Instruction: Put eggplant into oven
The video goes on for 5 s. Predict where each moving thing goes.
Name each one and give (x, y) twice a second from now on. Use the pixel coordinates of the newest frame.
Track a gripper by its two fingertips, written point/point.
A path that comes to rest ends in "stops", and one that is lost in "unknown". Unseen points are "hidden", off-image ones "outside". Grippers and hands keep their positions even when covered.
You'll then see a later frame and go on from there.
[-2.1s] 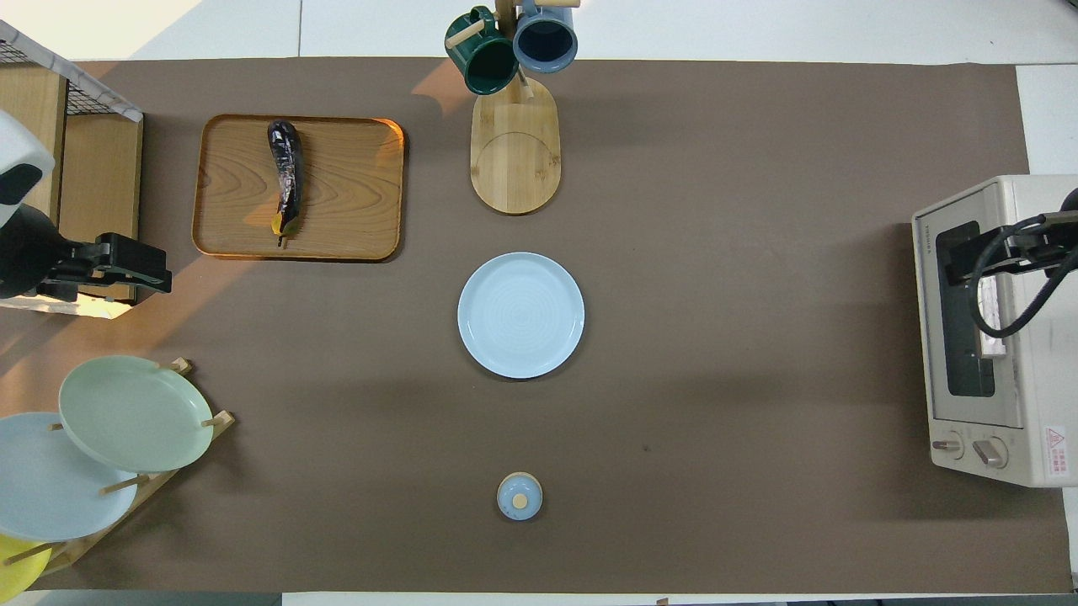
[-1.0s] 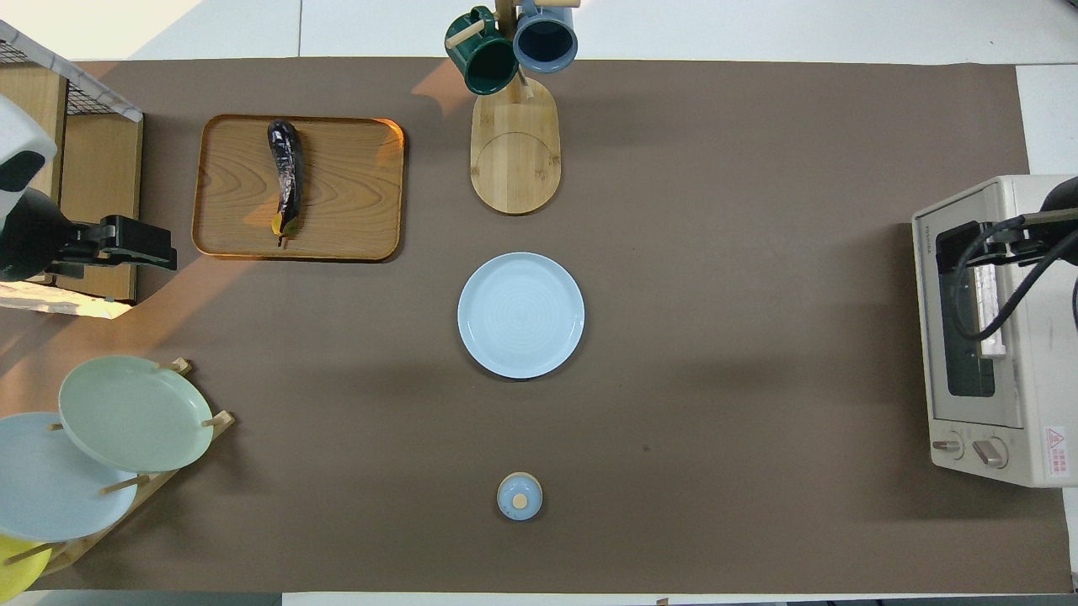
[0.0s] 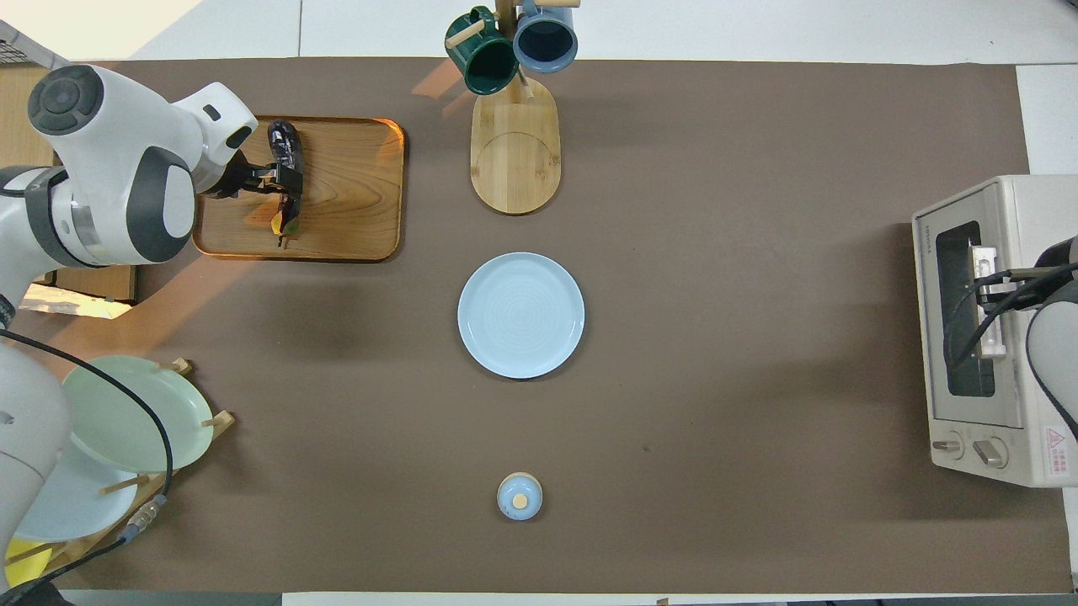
purple eggplant: (286, 177) (286, 177) (286, 177) (288, 177) (327, 192) (387, 217) (485, 300) (518, 320) (520, 320) (520, 320) hidden
toaster oven door: (967, 306) (966, 306) (916, 309) (878, 314) stops
robot's left gripper: (291, 188)/(234, 188) (301, 182)/(244, 179) (311, 185)/(258, 180) (307, 191)/(273, 187) (294, 186)/(277, 184) (378, 218)/(359, 217) (508, 309)/(490, 307) (534, 336)/(517, 335) (533, 320)/(485, 319) (418, 243)/(351, 247) (266, 229)/(193, 232)
robot's right gripper: (991, 304)/(991, 304) (987, 313)/(986, 313) (898, 311)/(897, 311) (828, 297)/(827, 298) (783, 306)/(782, 306) (776, 303)/(740, 303) (786, 294)/(722, 297) (785, 293)/(721, 296) (783, 293)/(719, 296) (696, 291)/(631, 294) (514, 291)/(449, 296)

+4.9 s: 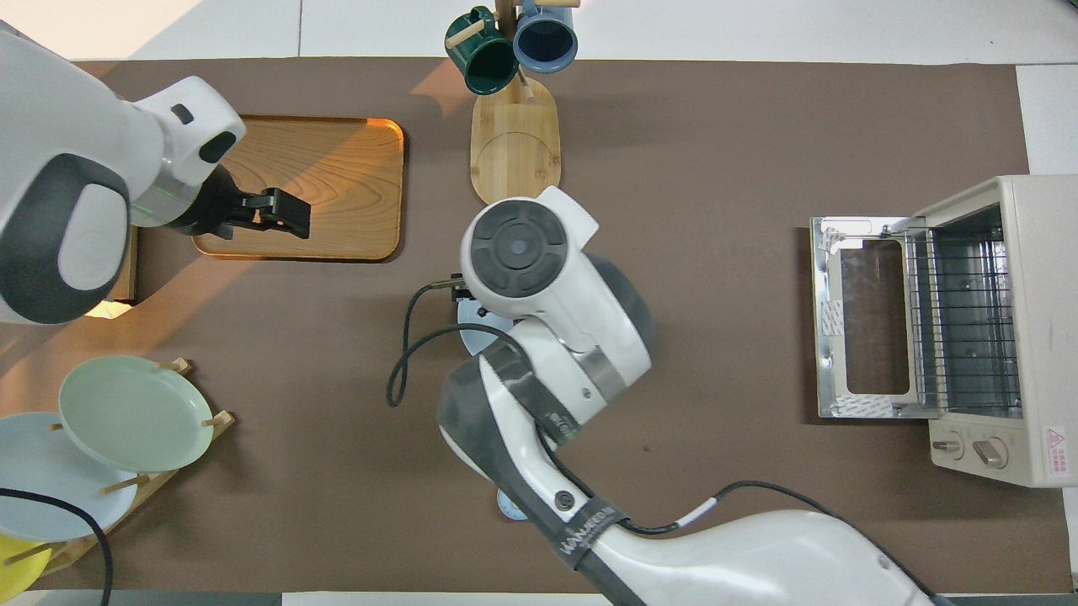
purple eggplant: hidden (520, 320) (520, 320) (539, 313) (659, 274) (805, 273) hidden hidden hidden hidden hidden
light blue plate: (520, 315) (520, 315) (520, 315) (538, 308) (635, 272) (793, 278) hidden (964, 300) (959, 302) hidden hidden
robot's left gripper: (301, 226)/(230, 228) (217, 258)/(136, 259) (215, 276)/(133, 278) (213, 284)/(131, 285) (183, 283)/(96, 285) (166, 286)/(78, 287) stops
robot's right gripper: (550, 285)/(483, 290) (477, 319)/(417, 325) (478, 326)/(449, 330) (471, 323)/(468, 324) (570, 284)/(568, 284) (734, 307)/(732, 308) (870, 305)/(867, 306) (905, 320)/(903, 321) (907, 327)/(896, 331) (883, 310)/(859, 318) (801, 315)/(800, 315)

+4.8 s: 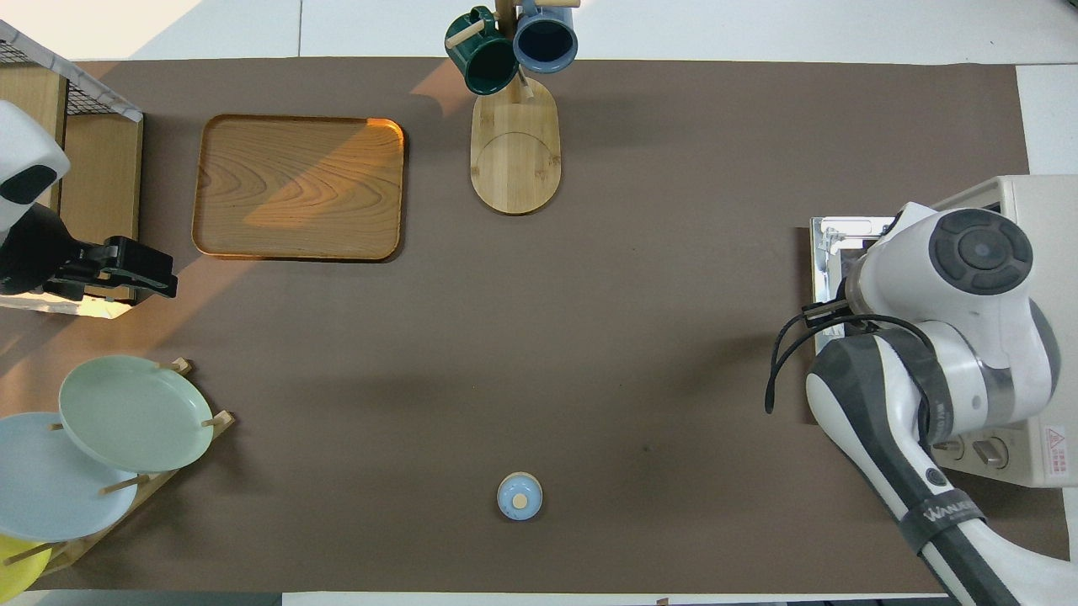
toaster oven door: (873, 316) (873, 316) (873, 316) (873, 316) (896, 313) (919, 310) (942, 306) (963, 306) stops
robot's right gripper: (833, 312)/(832, 312) (779, 319)/(778, 319) (796, 318)/(795, 318) (802, 321)/(802, 321) (806, 322)/(805, 322) (860, 301)/(859, 301) (942, 296)/(941, 296) (969, 315)/(961, 317) (996, 300)/(939, 310) (1003, 278)/(918, 295) (1012, 272)/(926, 288)

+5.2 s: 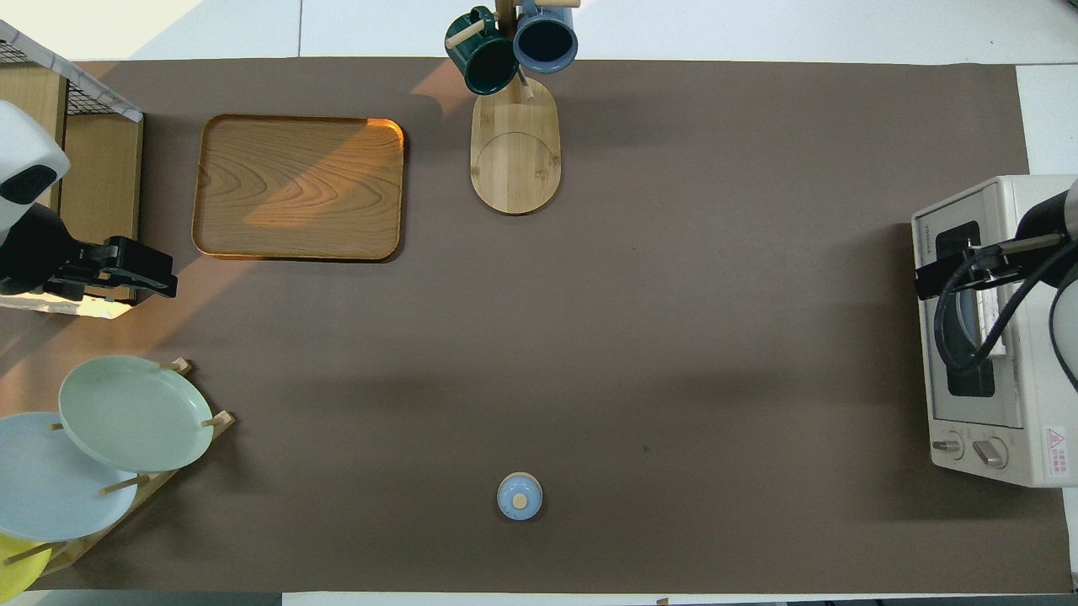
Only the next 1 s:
robot's right gripper: (1011, 271)/(924, 287) (1021, 266)/(932, 280) (1036, 268)/(946, 279)

